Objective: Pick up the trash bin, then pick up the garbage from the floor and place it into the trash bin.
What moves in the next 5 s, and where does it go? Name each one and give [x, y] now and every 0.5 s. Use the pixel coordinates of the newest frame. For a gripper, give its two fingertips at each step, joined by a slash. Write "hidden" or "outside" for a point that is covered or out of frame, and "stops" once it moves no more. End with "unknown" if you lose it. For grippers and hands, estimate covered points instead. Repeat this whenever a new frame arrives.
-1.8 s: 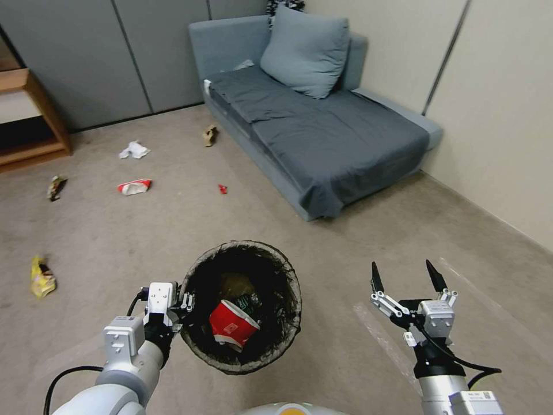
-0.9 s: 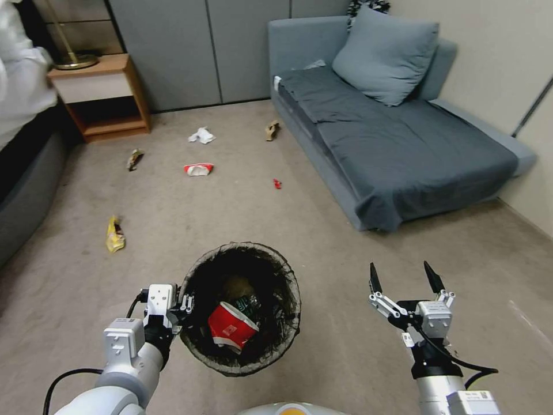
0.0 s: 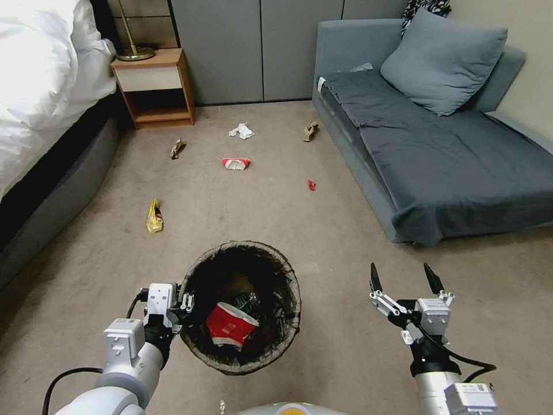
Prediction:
small red wrapper: [311, 185] [312, 191] [312, 200] [313, 208] [314, 212] [314, 214] [314, 215] [314, 218] [317, 230] [321, 248] [323, 267]
crumpled brown paper: [310, 131] [311, 135] [311, 140] [311, 145] [312, 147] [313, 148] [313, 149] [313, 151] [315, 157] [318, 166] [320, 177]

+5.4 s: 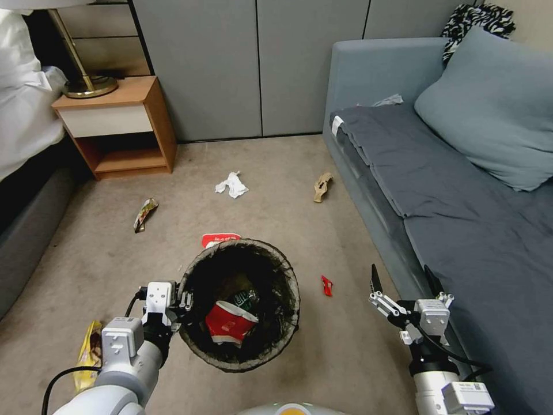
small red wrapper: [327, 286] [330, 311] stops
crumpled brown paper: [322, 187] [324, 200] stops
robot's right gripper: [425, 267]/[374, 267] [425, 267]/[374, 267] [425, 267]/[374, 267] [425, 267]/[374, 267] [425, 267]/[374, 267] [425, 267]/[374, 267] [425, 267]/[374, 267] [428, 262]/[379, 259] [390, 267]/[350, 270] [362, 276]/[328, 282] [352, 297]/[321, 301]

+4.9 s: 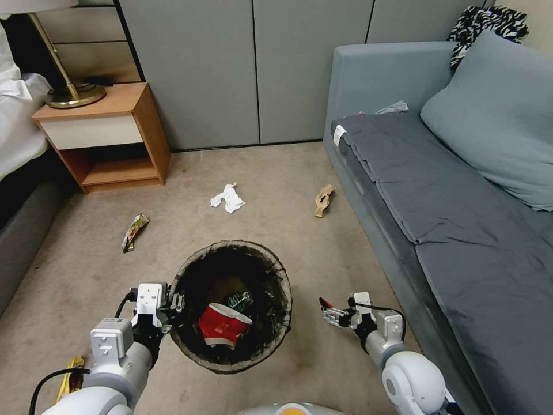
black-lined trash bin: [231, 307] [232, 305] [232, 305] [233, 304] [234, 304] [234, 302] [235, 300] stops
robot's left gripper: [181, 280]/[182, 280] [182, 278]/[183, 279] [183, 278]/[184, 278] [184, 277]/[185, 277] [184, 276]/[185, 276] [185, 274]/[186, 274] [186, 271]/[187, 271] stops
robot's right gripper: [352, 294]/[321, 298] [346, 306]/[316, 309] [353, 313]/[323, 315] [352, 314]/[323, 316] [350, 309]/[321, 311] [348, 307]/[320, 310] [346, 309]/[318, 312] [346, 311]/[318, 314] [345, 311]/[322, 314] [337, 312]/[329, 313] [332, 312]/[332, 312]

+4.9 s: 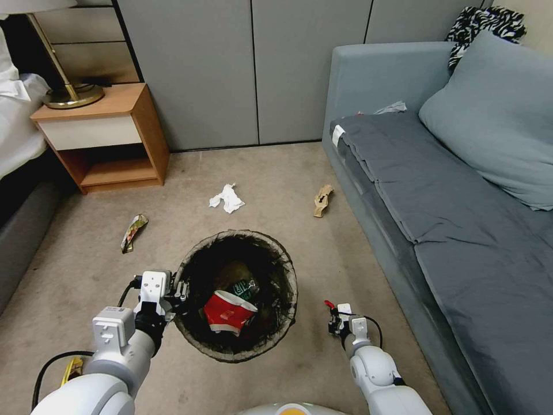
small red wrapper: [332, 311] [345, 276] [318, 242] [288, 225] [253, 267] [248, 292] [259, 305] stops
robot's right gripper: [332, 313]/[332, 313] [343, 281]/[343, 281] [335, 214]/[334, 214] [284, 226]/[284, 227] [254, 272]/[254, 273] [248, 277]/[237, 288] [260, 266]/[230, 295] [293, 223]/[254, 250] [368, 186]/[324, 194] [409, 224]/[362, 226] [413, 232]/[365, 232]

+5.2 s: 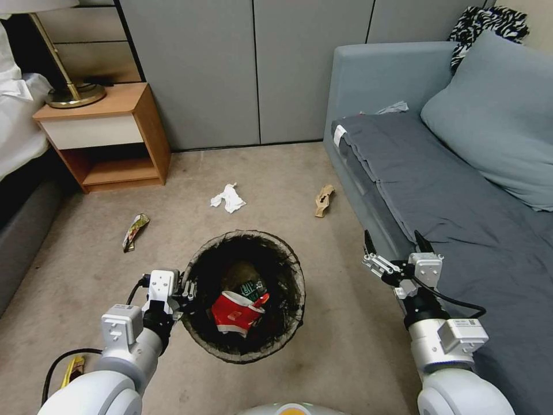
crumpled brown paper: [324, 201] [332, 201] [342, 203] [348, 205] [350, 207] [353, 214] [354, 222] [357, 231] [360, 241] [362, 250] [365, 260]
robot's right gripper: [416, 233]/[367, 232] [415, 234]/[367, 234] [413, 235]/[366, 234] [412, 236]/[365, 235] [412, 237]/[365, 236] [410, 239]/[364, 238] stops

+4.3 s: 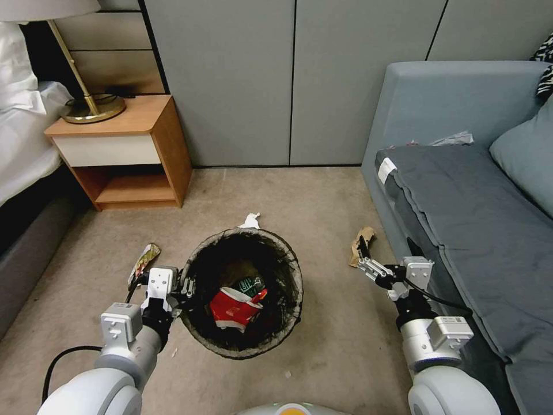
crumpled brown paper: [361, 246] [364, 256] [366, 266] [368, 271] [368, 271] [368, 271] [368, 271] [368, 271] [369, 271] [365, 247] [358, 218]
robot's right gripper: [408, 239]/[362, 238] [407, 239]/[362, 238] [406, 241]/[361, 239] [394, 265]/[359, 256] [386, 269]/[355, 259] [385, 270]/[355, 260] [380, 272]/[352, 262] [377, 277]/[351, 269] [370, 277]/[359, 274] [369, 266]/[369, 266] [383, 208]/[383, 208]

